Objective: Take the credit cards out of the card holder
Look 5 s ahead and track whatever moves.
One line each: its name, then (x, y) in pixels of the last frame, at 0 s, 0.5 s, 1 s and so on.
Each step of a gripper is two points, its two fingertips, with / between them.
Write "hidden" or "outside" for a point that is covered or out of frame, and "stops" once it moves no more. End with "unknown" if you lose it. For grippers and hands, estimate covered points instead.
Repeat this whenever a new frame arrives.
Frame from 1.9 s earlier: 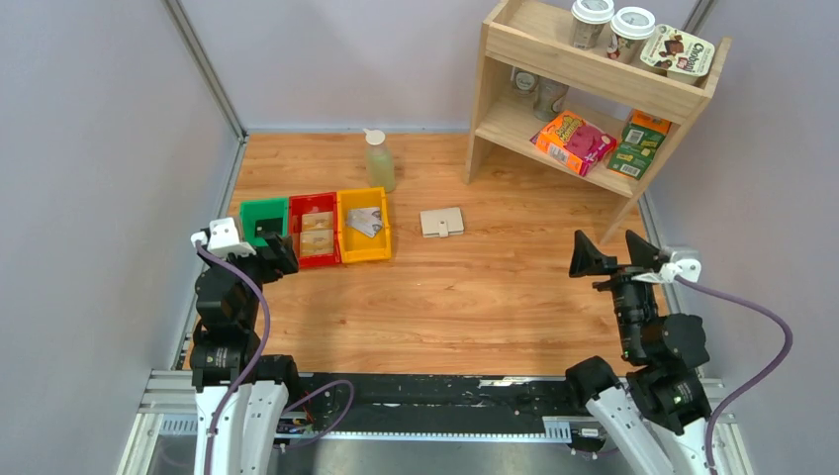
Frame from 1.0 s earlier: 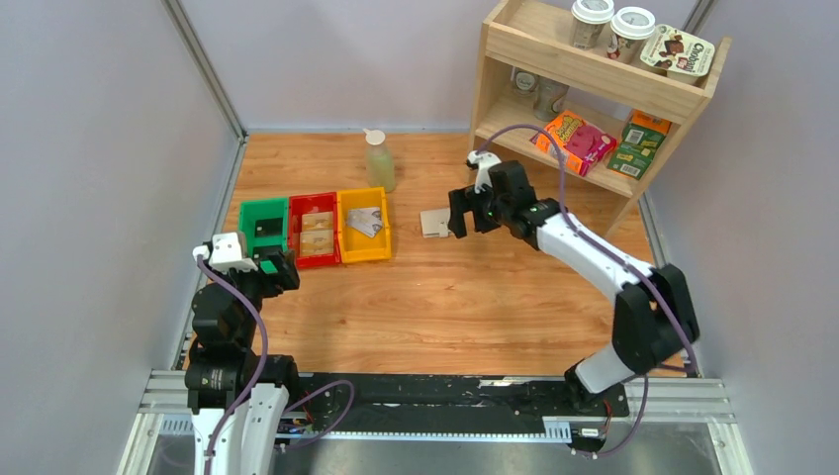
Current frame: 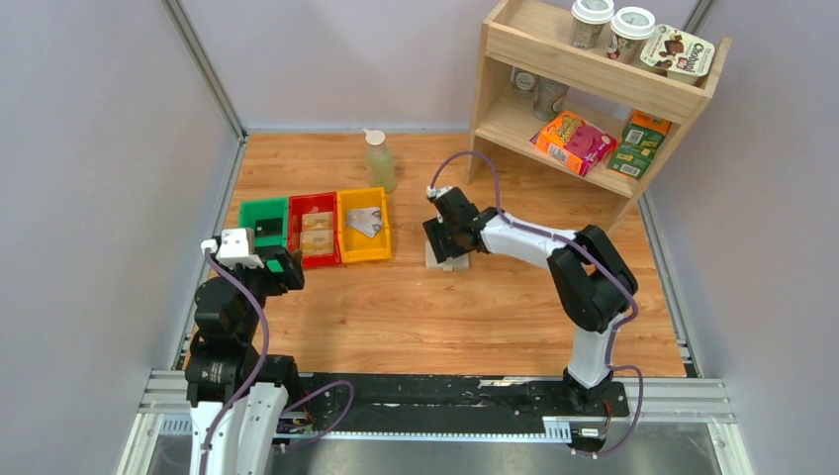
beige card holder: (447, 255) (440, 264) (433, 273) (429, 279) stops
robot's left gripper: (260, 252)/(299, 249) (283, 250)/(318, 248) (267, 247)/(304, 243) (296, 256)/(329, 249) (372, 282)/(402, 280) (401, 281)/(424, 275) (406, 285)/(420, 280) (415, 283)/(416, 283) (415, 284)/(415, 284) (410, 280)/(429, 278) (413, 280)/(424, 280)
robot's right gripper: (439, 256)/(460, 247) (443, 253)/(471, 244) (437, 270)/(461, 261) (433, 300)/(457, 293) (436, 278)/(455, 279) (439, 279)/(455, 281) (436, 278)/(450, 280) (435, 278)/(448, 280) (438, 279)/(439, 279) stops

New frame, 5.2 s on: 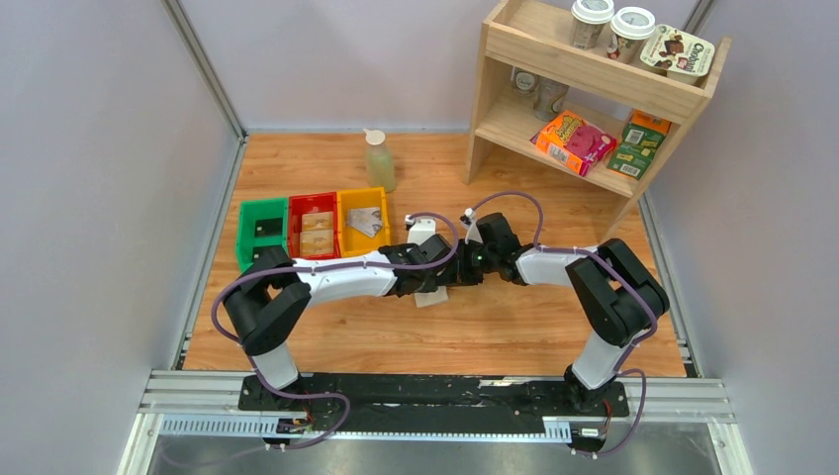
robot's left gripper: (417, 280)/(428, 280) (417, 283)/(430, 284) (424, 283)/(424, 283) (407, 284)/(407, 284) (388, 300)/(388, 300) (416, 268)/(435, 265) (420, 279)/(431, 280) (418, 284)/(432, 286) (421, 284)/(425, 284) (410, 285)/(412, 285) (394, 294)/(394, 294)

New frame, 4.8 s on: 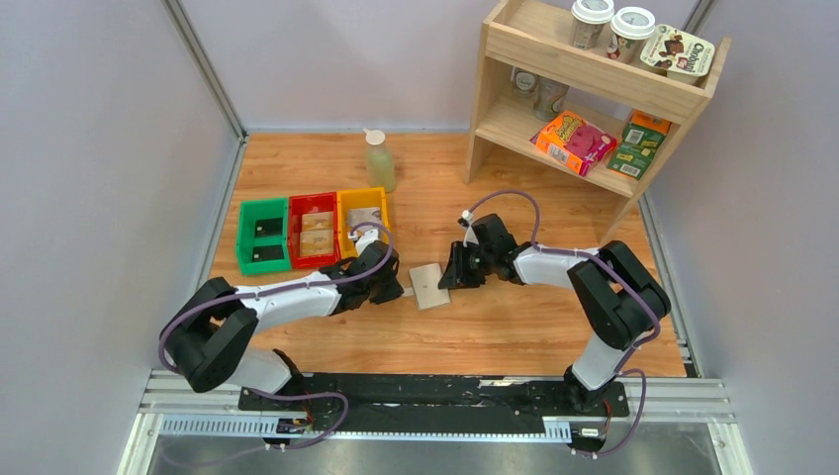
robot's left gripper: (400, 290)/(400, 289) (393, 297)/(393, 297) (395, 295)/(395, 295) (395, 296)/(395, 296) (387, 298)/(387, 298) (379, 301)/(379, 301) (373, 284)/(384, 279) (392, 291)/(408, 284) (397, 297)/(413, 289) (418, 281)/(433, 276) (434, 276)/(449, 272)
robot's right gripper: (440, 285)/(446, 285) (424, 290)/(456, 281) (416, 295)/(448, 278) (413, 294)/(445, 277) (418, 287)/(448, 273) (449, 277)/(454, 275) (446, 285)/(448, 284) (445, 285)/(446, 285) (445, 285)/(446, 285) (442, 290)/(448, 289) (452, 280)/(470, 278)

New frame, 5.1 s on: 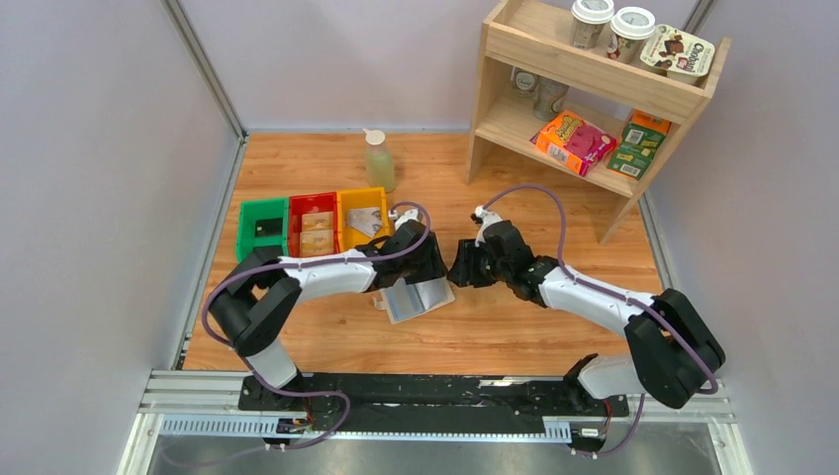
robot's left gripper: (430, 273)/(446, 270) (382, 286)/(400, 281) (358, 306)/(373, 301) (364, 306)/(364, 306) (366, 307)/(366, 307) (366, 310)/(366, 310) (367, 311)/(367, 311) (369, 310)/(369, 310) (369, 311)/(369, 311) (390, 272)/(390, 272) (404, 276)/(404, 276)
robot's right gripper: (448, 276)/(462, 275) (412, 288)/(422, 283) (399, 303)/(427, 287) (397, 306)/(427, 287) (407, 297)/(430, 283) (424, 282)/(440, 273) (394, 296)/(417, 277) (397, 295)/(423, 273) (399, 288)/(427, 266) (418, 280)/(448, 267) (426, 273)/(448, 268)

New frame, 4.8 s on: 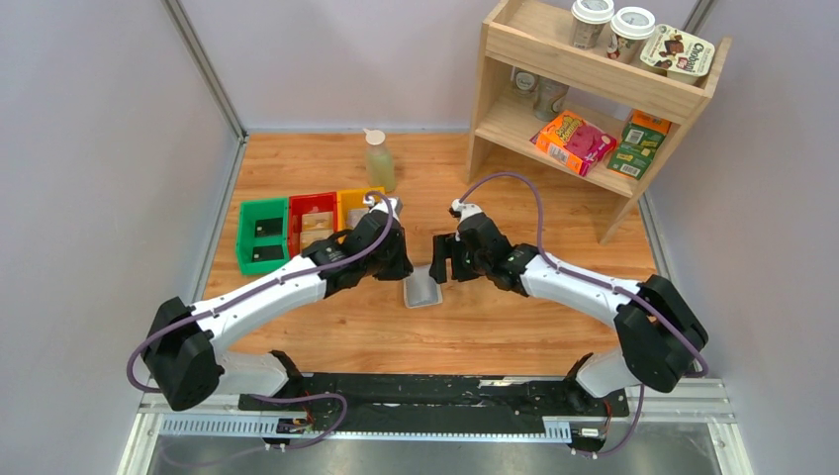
beige card holder: (422, 286) (409, 296) (409, 297) (409, 297) (409, 297) (409, 297) (407, 297) stops
robot's left gripper: (412, 268)/(412, 268) (365, 311)/(365, 311) (364, 315)/(364, 315) (356, 309)/(364, 307) (354, 285)/(373, 279) (406, 276)/(416, 273) (385, 304)/(388, 303) (375, 294)/(397, 288) (391, 286)/(409, 281) (397, 293)/(412, 287) (401, 294)/(409, 290)
robot's right gripper: (431, 273)/(457, 267) (419, 286)/(435, 283) (407, 293)/(421, 289) (381, 310)/(395, 304) (398, 277)/(414, 270) (430, 272)/(441, 270) (430, 282)/(438, 281) (424, 277)/(429, 277) (418, 289)/(422, 290) stops

